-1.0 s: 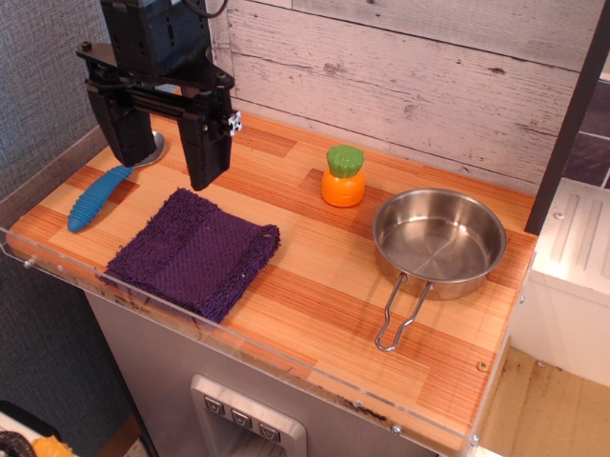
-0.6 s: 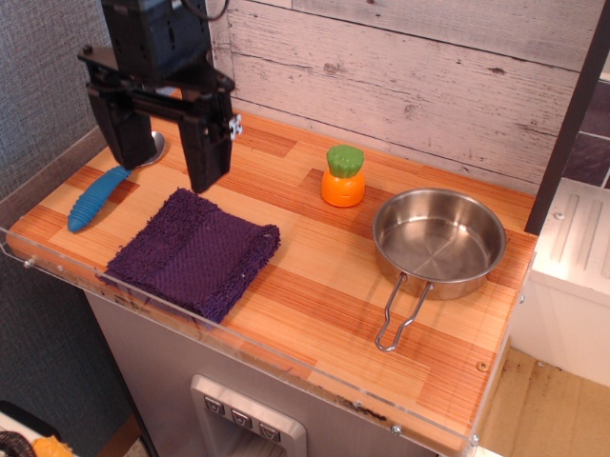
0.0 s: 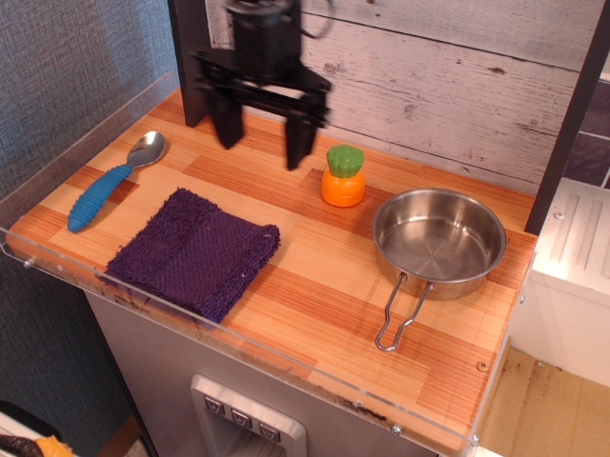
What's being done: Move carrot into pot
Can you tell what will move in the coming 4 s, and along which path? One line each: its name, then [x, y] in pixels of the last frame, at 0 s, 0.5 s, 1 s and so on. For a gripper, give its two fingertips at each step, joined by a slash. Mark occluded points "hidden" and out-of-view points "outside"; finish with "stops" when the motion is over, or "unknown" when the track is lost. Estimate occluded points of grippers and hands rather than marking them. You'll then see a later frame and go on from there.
orange toy carrot with green top: [343, 178] [343, 178] [343, 178] [345, 168] [346, 158] [396, 164] [447, 184] [440, 207] [423, 227]
black robot gripper: [230, 146]/[295, 167] [269, 166]/[335, 182] [301, 177]/[363, 189] [309, 166]/[363, 178] [317, 156]/[363, 166] [368, 159]/[413, 174] [417, 170]/[470, 192] [367, 149]/[431, 175] [280, 108]/[355, 137]

